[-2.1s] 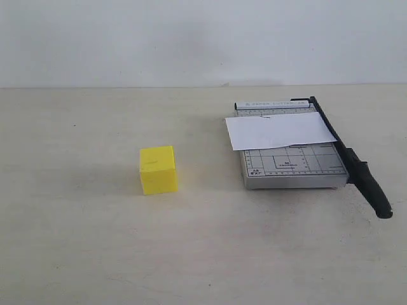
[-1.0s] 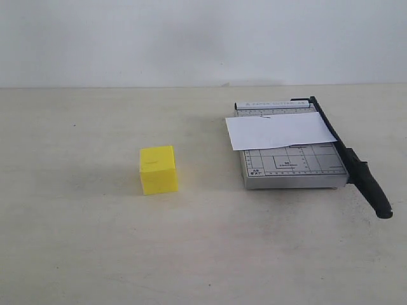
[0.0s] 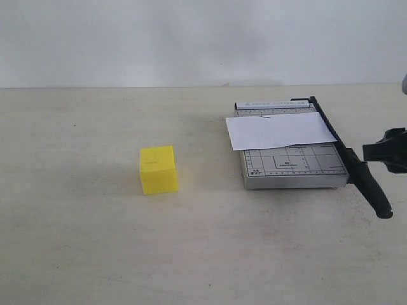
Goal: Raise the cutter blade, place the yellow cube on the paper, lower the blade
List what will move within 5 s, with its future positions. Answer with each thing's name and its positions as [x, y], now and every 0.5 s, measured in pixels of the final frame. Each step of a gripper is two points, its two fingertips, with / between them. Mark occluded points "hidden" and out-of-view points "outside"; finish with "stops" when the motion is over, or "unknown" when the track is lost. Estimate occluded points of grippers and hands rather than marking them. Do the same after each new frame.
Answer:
black cutter blade arm: [355, 165] [355, 165] [355, 165] [355, 165] [355, 165] [355, 165] [355, 165] [360, 145] [366, 122] [369, 109] [369, 109]
robot's right gripper: [395, 136]/outside [380, 166]/outside [365, 174]/[394, 173] [374, 173]/[389, 172] [402, 110]/[402, 110] [365, 154]/outside [374, 184]/[388, 184] [379, 165]/[394, 165] [394, 109]/outside [398, 89]/outside [402, 58]/outside

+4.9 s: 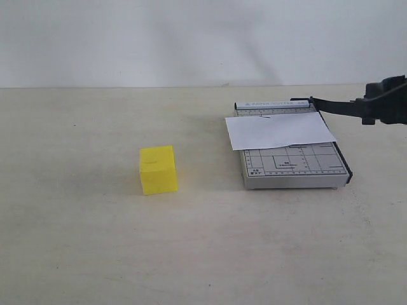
white paper sheet: [280, 131] [280, 131] [280, 131] [280, 131] [280, 131] [280, 131] [280, 131] [280, 131] [288, 132] [294, 140] [294, 139]
robot's left gripper: outside outside outside outside outside [163, 95]/[165, 95] [261, 121]/[263, 122] [266, 124]/[268, 124] [279, 139]/[281, 140] [282, 152]/[284, 153] [281, 148]/[283, 150]
robot's right gripper: [392, 72]/outside outside outside outside outside outside outside stops

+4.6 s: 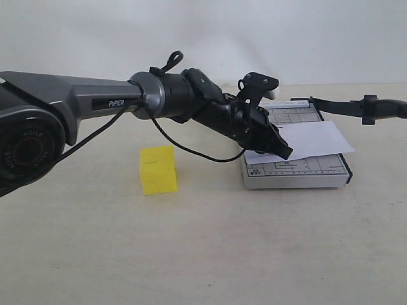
white paper sheet: [295, 142] [294, 139] [293, 135] [298, 133] stops
yellow cube: [158, 170] [158, 170] [158, 170] [158, 170] [158, 170] [158, 170] [158, 170] [158, 170] [159, 168] [191, 143] [266, 84]
robot's left gripper: [281, 151]/[283, 152] [281, 144]/[283, 146] [280, 122]/[282, 123] [280, 138]/[282, 139] [270, 48]/[272, 48] [158, 106]/[163, 106] [131, 133]/[185, 120] [138, 140]/[191, 135] [140, 158]/[188, 155] [151, 120]/[186, 124] [262, 62]/[291, 75]

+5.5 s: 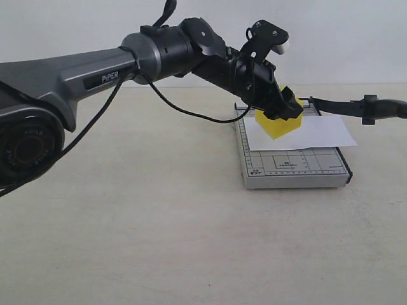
yellow cube: [279, 114] [276, 125] [278, 126] [281, 127] stops
robot's left gripper: [281, 95]/[301, 113] [279, 107]/[297, 127] [282, 104]/[304, 124] [281, 79]/[306, 98] [225, 65]/[227, 66] outside outside stops

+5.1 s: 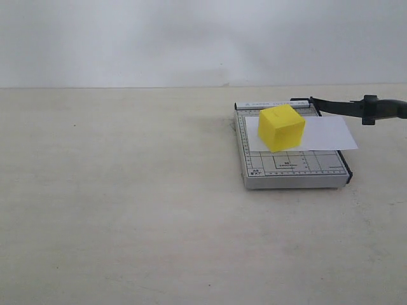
black cutter blade arm: [369, 109] [369, 109] [369, 109] [369, 109] [369, 109] [369, 109] [366, 119] [359, 146] [355, 163] stops
robot's right gripper: outside outside outside [397, 61]/outside [387, 86]/outside [402, 86]/outside [396, 92]/outside [381, 148]/[397, 148] [372, 175]/[386, 175] [361, 176]/[387, 176] [391, 130]/outside

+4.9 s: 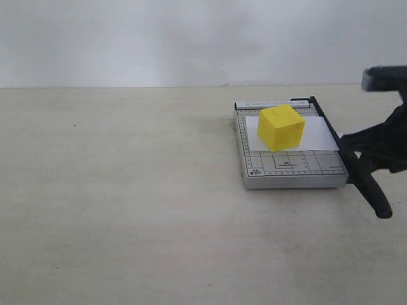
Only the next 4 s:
robot's right gripper: [377, 151]/outside outside outside outside outside outside stops

